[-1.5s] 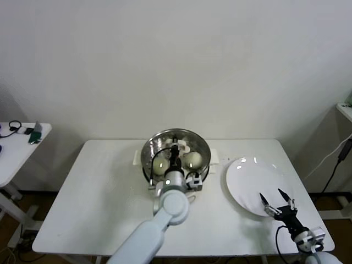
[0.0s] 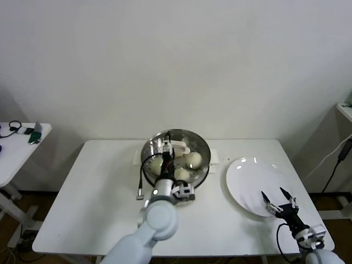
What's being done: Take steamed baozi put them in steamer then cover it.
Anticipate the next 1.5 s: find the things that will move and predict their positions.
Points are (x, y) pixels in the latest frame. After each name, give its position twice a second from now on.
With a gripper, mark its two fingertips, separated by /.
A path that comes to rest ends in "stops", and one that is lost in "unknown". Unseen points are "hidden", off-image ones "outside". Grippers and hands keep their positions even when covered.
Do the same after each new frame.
robot's left gripper: (169, 132)/(173, 148) (150, 136)/(160, 152) (120, 145)/(140, 158) (91, 169)/(117, 173)

